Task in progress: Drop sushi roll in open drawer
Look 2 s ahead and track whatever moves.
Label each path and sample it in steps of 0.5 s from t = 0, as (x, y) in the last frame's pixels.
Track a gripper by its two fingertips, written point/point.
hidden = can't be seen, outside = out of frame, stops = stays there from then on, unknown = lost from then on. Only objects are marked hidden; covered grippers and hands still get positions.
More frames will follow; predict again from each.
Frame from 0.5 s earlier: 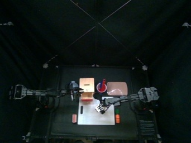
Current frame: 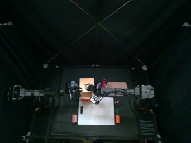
sushi roll: (94, 99) (89, 95) stops
robot's left gripper: (81, 87)/(82, 92) (78, 85)/(80, 90) stops
robot's right gripper: (92, 101)/(95, 97) (86, 96)/(88, 92) (85, 96)/(87, 91) (86, 97)/(87, 92) (86, 98)/(88, 93)

